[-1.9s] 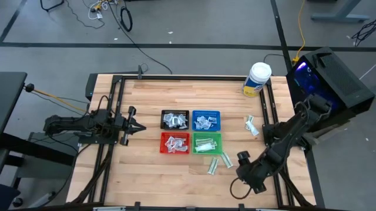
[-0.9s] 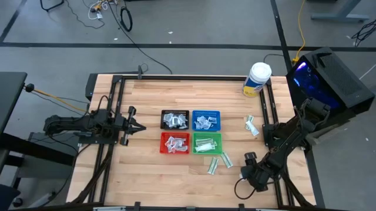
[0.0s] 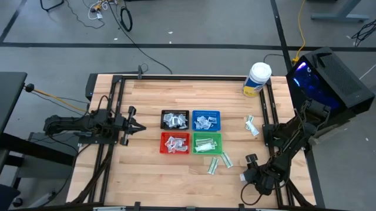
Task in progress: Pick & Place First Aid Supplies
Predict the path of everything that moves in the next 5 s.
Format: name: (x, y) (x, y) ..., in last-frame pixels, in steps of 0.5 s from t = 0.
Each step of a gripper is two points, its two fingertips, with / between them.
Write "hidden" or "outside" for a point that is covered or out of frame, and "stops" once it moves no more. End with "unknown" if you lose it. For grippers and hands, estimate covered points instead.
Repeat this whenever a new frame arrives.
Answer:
white and green bandage packet: (248, 176) (248, 177) (244, 180) (227, 167) (211, 153) (209, 148) stops
robot's right gripper: (251, 181)/(248, 173) (250, 181)/(248, 175) (247, 184)/(245, 179) (230, 179)/(227, 173) (213, 152)/(212, 147) (214, 151)/(213, 144) (209, 140)/(209, 130) (210, 125)/(214, 117) (232, 122)/(238, 116) (242, 127)/(250, 123) (246, 129)/(254, 126)

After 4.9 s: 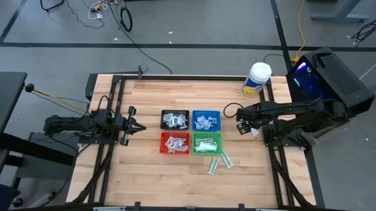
white bandage packet: (252, 128) (252, 128) (252, 128) (252, 128) (252, 128) (252, 128) (252, 128) (251, 128) (249, 128) (241, 127) (235, 127)
robot's right gripper: (246, 129)/(254, 126) (246, 128)/(254, 125) (247, 128)/(255, 124) (246, 125)/(253, 121) (242, 123)/(248, 117) (249, 126)/(254, 120) (252, 126)/(253, 125) (250, 127)/(250, 127) (247, 127)/(247, 127) (237, 126)/(237, 126) (232, 125)/(232, 125)

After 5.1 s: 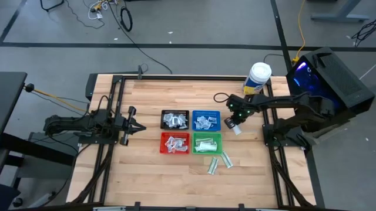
robot's right gripper: (232, 123)/(232, 123) (231, 126)/(231, 126) (233, 133)/(237, 129) (231, 137)/(240, 129) (230, 134)/(239, 127) (231, 134)/(240, 129) (232, 134)/(238, 131) (233, 134)/(237, 132) stops

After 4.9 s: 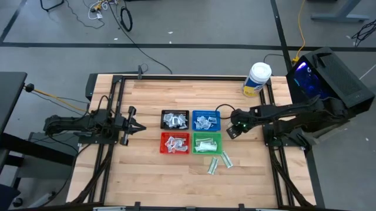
robot's right gripper: (232, 132)/(235, 131) (224, 128)/(226, 125) (210, 133)/(211, 128) (210, 143)/(209, 139) (211, 149)/(211, 138) (215, 138)/(216, 128) (225, 125)/(226, 114) (234, 130)/(228, 121) (233, 126)/(228, 117) (233, 128)/(227, 120) (233, 127)/(229, 123)

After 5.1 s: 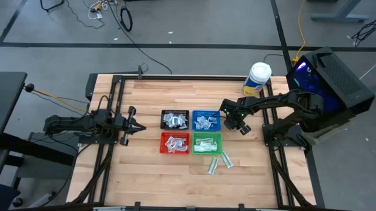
white and green bandage packet: hidden hidden hidden (222, 110) (217, 117) (210, 130) (204, 141) (204, 143) (206, 145) stops
robot's right gripper: (233, 127)/(230, 123) (232, 124)/(230, 121) (231, 119)/(229, 115) (220, 111)/(219, 106) (210, 119)/(211, 114) (205, 138)/(205, 133) (205, 147)/(205, 142) (205, 148)/(205, 142) (205, 151)/(205, 140) (211, 151)/(210, 140) (226, 164)/(215, 156)

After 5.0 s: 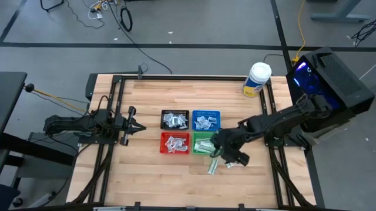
robot's right gripper: (226, 164)/(215, 156) (234, 165)/(223, 163) (235, 166)/(224, 168) (241, 161)/(231, 165) (235, 161)/(225, 165) (235, 161)/(225, 165) (233, 160)/(223, 163) (233, 160)/(224, 162) stops

